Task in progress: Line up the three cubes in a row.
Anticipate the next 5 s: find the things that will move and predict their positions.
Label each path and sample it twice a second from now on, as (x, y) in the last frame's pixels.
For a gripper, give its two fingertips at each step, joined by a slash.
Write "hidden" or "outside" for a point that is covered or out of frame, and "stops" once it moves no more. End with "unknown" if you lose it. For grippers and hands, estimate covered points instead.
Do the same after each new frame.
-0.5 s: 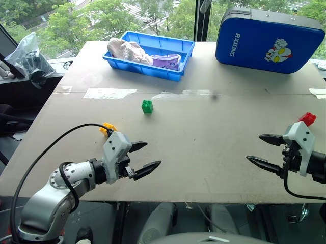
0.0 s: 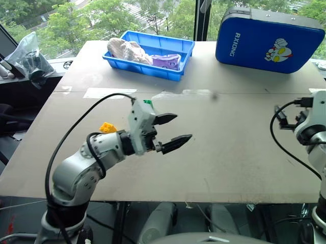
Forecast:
red toy block: hidden hidden (299, 115) (269, 116) (232, 118) (203, 123) (206, 131) stops
yellow toy block: (108, 130) (105, 132) (103, 134) (103, 133) (103, 133) (103, 132) (103, 133) (103, 133) hidden hidden (104, 132)
left gripper: (178, 115)/(193, 135) (192, 108)/(207, 129) (206, 100)/(222, 122) (190, 110)/(204, 131) (170, 121)/(183, 142) (152, 133)/(165, 155) (150, 137)/(163, 158) (139, 124)/(155, 141) (129, 107)/(146, 114) (141, 105)/(153, 107) (147, 103)/(158, 107)
right gripper: (305, 109)/(277, 107) (304, 111)/(285, 111) (304, 114)/(294, 115) (272, 113)/(266, 117) (233, 112)/(230, 120) (202, 114)/(202, 127) (204, 122)/(205, 134) (206, 120)/(206, 139) (220, 111)/(214, 138) (241, 111)/(230, 142) (244, 113)/(230, 143)

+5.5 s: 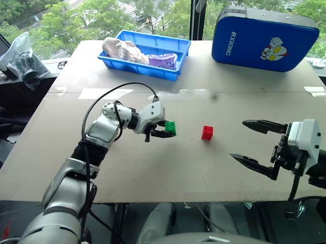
yellow toy block: hidden hidden hidden hidden (101, 133) (102, 131) (103, 130) (112, 131) (126, 131) (134, 133) (134, 134)
left gripper: (171, 124)/(176, 135) (172, 126)/(175, 138) (172, 123)/(174, 138) (170, 117)/(171, 136) (146, 114)/(151, 130) (125, 120)/(133, 131) (105, 125)/(114, 131) (111, 126)/(118, 133) (127, 126)/(131, 136) (136, 126)/(137, 140) (138, 124)/(136, 144)
right gripper: (242, 123)/(229, 152) (243, 128)/(231, 160) (243, 130)/(231, 161) (242, 130)/(231, 162) (235, 128)/(226, 161) (228, 126)/(221, 160) (221, 124)/(216, 159) (221, 125)/(215, 159) (222, 126)/(216, 160) (223, 128)/(216, 161) (226, 128)/(219, 161)

